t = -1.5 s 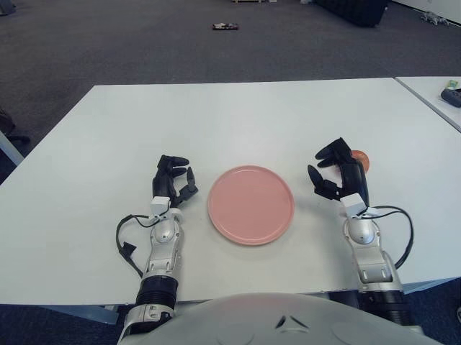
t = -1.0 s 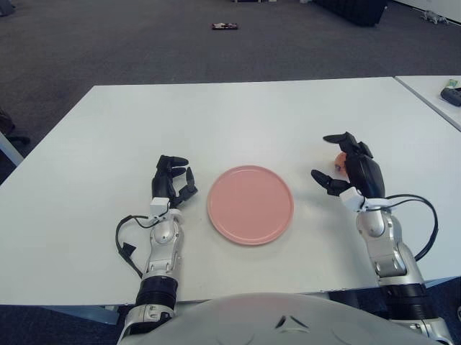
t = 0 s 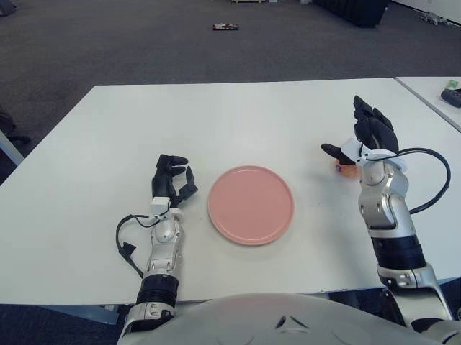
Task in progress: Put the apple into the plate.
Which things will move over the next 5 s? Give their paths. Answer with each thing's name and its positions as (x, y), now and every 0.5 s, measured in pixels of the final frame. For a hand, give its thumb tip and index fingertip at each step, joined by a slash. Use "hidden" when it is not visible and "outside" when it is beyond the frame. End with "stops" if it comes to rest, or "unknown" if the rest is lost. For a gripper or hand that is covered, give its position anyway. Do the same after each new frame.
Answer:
hand on the right: (321, 146)/(356, 96) (321, 154)/(351, 107) (321, 162)/(346, 119) (322, 167)/(346, 125) (323, 168)/(348, 128) (322, 167)/(347, 129) (322, 160)/(349, 132) (326, 154)/(346, 140) (332, 150)/(345, 146) (332, 155)/(343, 149) (332, 157)/(341, 151)

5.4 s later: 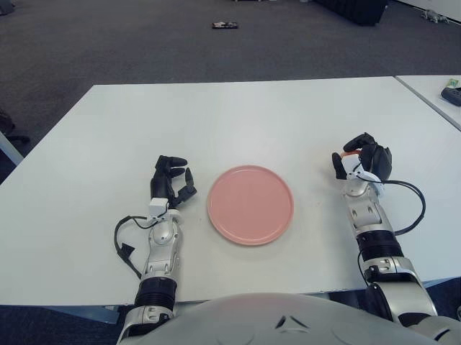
red apple: (355, 161) (353, 149) (346, 135) (296, 143) (277, 169) (272, 185) (274, 188) (269, 188) (260, 187) (266, 188) (265, 189)
hand on the right: (334, 153)/(344, 149) (334, 142)/(345, 138) (328, 132)/(339, 127) (282, 155)/(288, 144) (269, 184)/(271, 173) (266, 203)/(265, 191) (268, 207)/(264, 193) (264, 209)/(245, 170) (259, 209)/(239, 152) (257, 209)/(239, 145) (269, 178)/(260, 124)

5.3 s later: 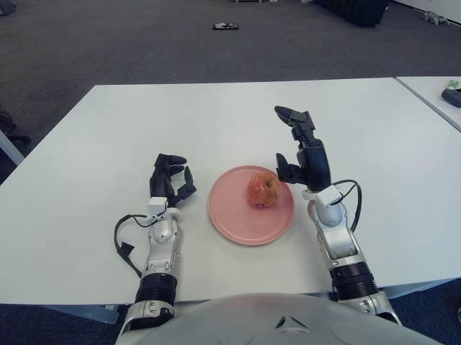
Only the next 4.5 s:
hand on the right: (278, 154)/(275, 108) (306, 147)/(302, 140) (303, 154)/(302, 148) (299, 160)/(300, 156) (298, 166)/(300, 163) (301, 168)/(302, 166) (303, 169)/(304, 167) stops

